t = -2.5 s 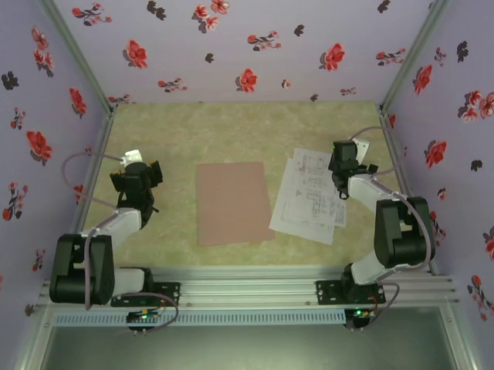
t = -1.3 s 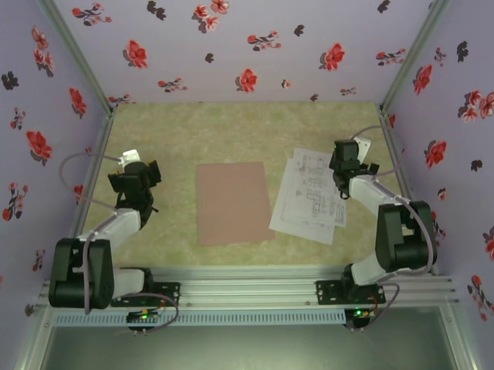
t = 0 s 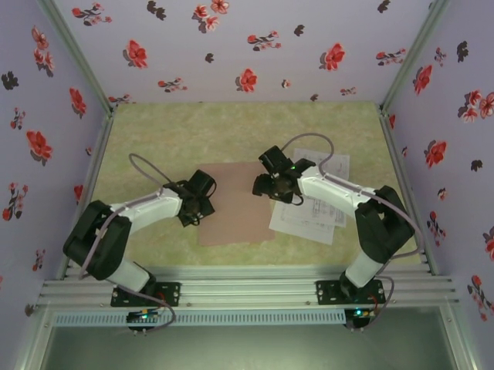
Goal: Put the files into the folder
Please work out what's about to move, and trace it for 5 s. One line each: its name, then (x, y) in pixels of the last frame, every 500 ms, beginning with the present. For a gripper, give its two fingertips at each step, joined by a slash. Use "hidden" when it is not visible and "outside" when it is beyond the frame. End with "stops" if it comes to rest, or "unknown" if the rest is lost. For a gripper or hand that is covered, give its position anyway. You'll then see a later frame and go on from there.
pinkish-brown folder: (233, 203) (231, 192) (232, 189) (232, 189) (232, 189) (232, 189) (233, 188) (235, 186) (238, 182) stops
robot's left gripper: (191, 218)/(206, 210) (193, 201)/(199, 197) (183, 190)/(200, 183) (205, 225)/(218, 208) (222, 222)/(229, 202) (218, 231)/(224, 210) (216, 230)/(222, 210) (221, 219)/(224, 203) (223, 213)/(225, 199) (221, 218)/(224, 202) (204, 211)/(206, 191)
robot's right gripper: (260, 191)/(278, 196) (260, 185)/(277, 190) (254, 181)/(270, 189) (251, 183)/(266, 191) stops

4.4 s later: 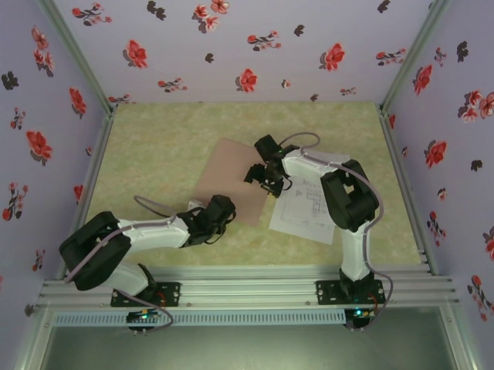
robot's left gripper: (222, 218)/(225, 201) (206, 210)/(207, 191) (201, 215)/(205, 195) (202, 212)/(206, 195) (206, 201)/(208, 189) (209, 202)/(212, 188) (189, 200)/(195, 183) (198, 194)/(203, 181) (199, 193)/(205, 182) (204, 194)/(206, 190) (205, 190)/(206, 190)

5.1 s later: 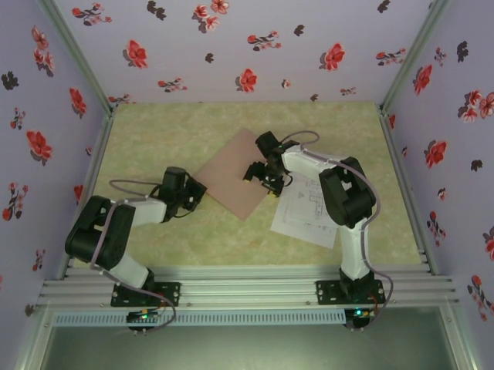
pinkish-brown folder: (242, 173) (242, 173) (241, 171) (240, 168) (240, 167) (240, 165) (240, 164) (240, 165) (239, 168) (234, 180) (222, 183)
robot's left gripper: (205, 190)/(205, 190) (206, 188)/(206, 188) (207, 185)/(207, 185) (207, 185)/(207, 185) (207, 186)/(207, 186) (192, 173)/(202, 161) (207, 165)/(232, 181) (222, 160)/(240, 178) (230, 168)/(231, 169) (211, 175)/(212, 175) (176, 183)/(180, 182)
robot's right gripper: (250, 183)/(269, 194) (248, 177)/(269, 189) (249, 176)/(269, 191) (249, 168)/(264, 183) (253, 170)/(254, 170) (248, 153)/(249, 153) (244, 155)/(245, 155) (243, 156)/(244, 156) (234, 149)/(248, 159) (259, 140)/(270, 152) (244, 185)/(249, 188)

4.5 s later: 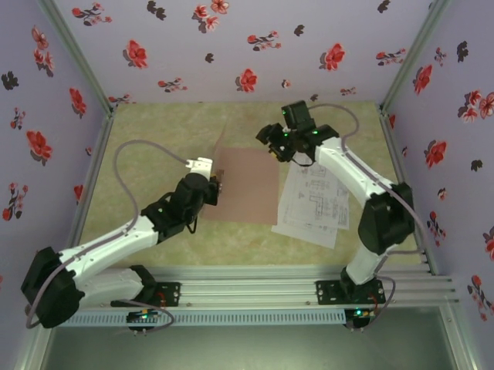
pinkish-brown folder: (234, 180) (222, 183) (211, 187) (208, 187) (208, 187) (209, 187) (207, 183) (204, 179) (210, 177) (227, 175) (236, 174)
robot's left gripper: (211, 175)/(211, 175) (175, 184)/(179, 182) (139, 236)/(139, 223) (156, 181)/(158, 168) (239, 187)/(248, 180) (241, 189)/(249, 183) (238, 172)/(247, 167) (228, 166)/(236, 161) (243, 166)/(252, 163) (258, 168)/(267, 167) (270, 171)/(280, 171)
robot's right gripper: (259, 141)/(269, 152) (245, 185)/(249, 188) (245, 188)/(250, 191) (240, 184)/(245, 188) (293, 178)/(302, 189) (311, 202)/(321, 213) (319, 210)/(330, 220) (320, 208)/(332, 218) (317, 207)/(328, 216) (312, 204)/(323, 212) (307, 202)/(320, 207)

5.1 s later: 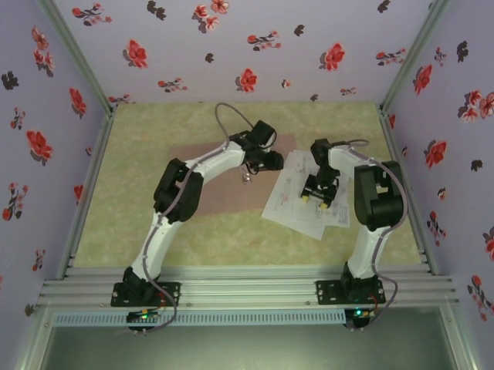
white sheet with diagrams: (319, 187) (318, 188) (317, 189) (316, 190) (315, 190) (315, 190) (315, 190) (315, 189) (314, 189) (313, 186) (306, 175)
robot's left gripper: (267, 167)/(278, 166) (226, 145)/(238, 141) (246, 156)/(258, 157) (250, 161)/(261, 162) (266, 155)/(279, 152) (295, 184)/(303, 183) (292, 189)/(298, 188) (289, 191)/(295, 190) (288, 191)/(294, 190) (289, 190)/(295, 190) (273, 171)/(284, 170)
robot's right gripper: (307, 201)/(320, 207) (303, 195)/(316, 200) (300, 194)/(314, 197) (293, 194)/(307, 197) (320, 179)/(337, 189) (346, 178)/(356, 187) (347, 157)/(356, 168) (334, 161)/(344, 170) (331, 165)/(339, 171) (334, 171)/(335, 172) (327, 148)/(328, 148)

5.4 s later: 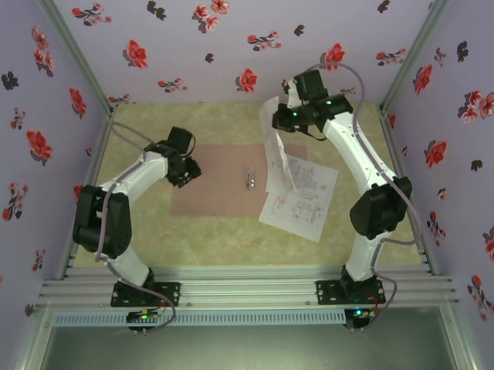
white sheet with diagrams: (280, 148) (234, 136) (247, 168) (258, 158) (249, 172) (238, 171) (225, 166) (215, 168) (207, 170) (205, 173) (211, 173)
robot's left gripper: (188, 180)/(196, 176) (181, 192)/(186, 188) (179, 203)/(183, 201) (180, 202)/(183, 200) (179, 200)/(182, 198) (174, 201)/(176, 199) (164, 209)/(166, 207) stops
robot's right gripper: (275, 124)/(275, 124) (253, 111)/(253, 111) (268, 146)/(268, 146) (273, 137)/(273, 137) (262, 150)/(262, 150) (254, 149)/(254, 149) (243, 144)/(243, 144) (235, 146)/(235, 146) (227, 148)/(227, 148) (225, 152)/(226, 152) (228, 153)/(228, 153)

